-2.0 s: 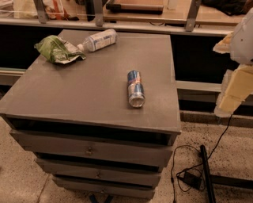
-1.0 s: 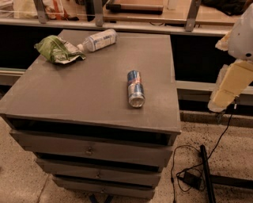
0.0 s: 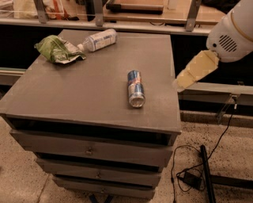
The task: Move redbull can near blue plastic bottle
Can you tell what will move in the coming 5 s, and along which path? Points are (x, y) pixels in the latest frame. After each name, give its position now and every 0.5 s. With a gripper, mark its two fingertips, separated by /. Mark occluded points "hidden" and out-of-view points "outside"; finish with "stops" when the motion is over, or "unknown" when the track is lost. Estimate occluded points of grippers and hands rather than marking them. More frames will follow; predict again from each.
Red Bull can: (136, 88) (136, 88) (136, 88) (136, 88) (136, 88) (136, 88) (136, 88) (138, 88) (145, 85) (135, 77) (124, 68)
robot gripper: (176, 87)/(225, 46) (165, 81)/(216, 45) (160, 79)/(212, 46) (147, 80)/(200, 53) (120, 83)/(175, 70) (113, 87)/(168, 75) (106, 91)/(160, 79) (120, 89)/(160, 82) (136, 84)/(154, 81) (127, 77)/(142, 72) (117, 69)/(130, 64)

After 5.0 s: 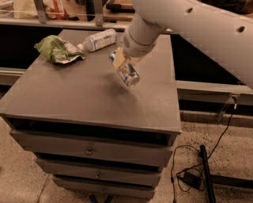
Red Bull can: (124, 68) (119, 60) (113, 52) (114, 52) (117, 49) (126, 38) (124, 45) (115, 43) (111, 37) (110, 41) (110, 44)
robot gripper: (117, 69)/(130, 64) (112, 63)/(123, 57) (107, 58)/(116, 51) (108, 58)/(117, 50) (111, 56)/(119, 48) (122, 45)/(128, 37) (121, 51)/(125, 42) (115, 49)/(115, 40) (112, 43)/(109, 34) (111, 48)/(109, 38) (112, 50)/(109, 40)

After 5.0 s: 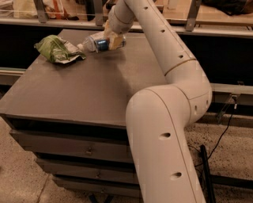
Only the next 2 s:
robot gripper: (112, 50)/(109, 40) (113, 50)/(109, 39) (113, 52)/(107, 34) (119, 56)/(106, 18) (125, 52)/(115, 9)

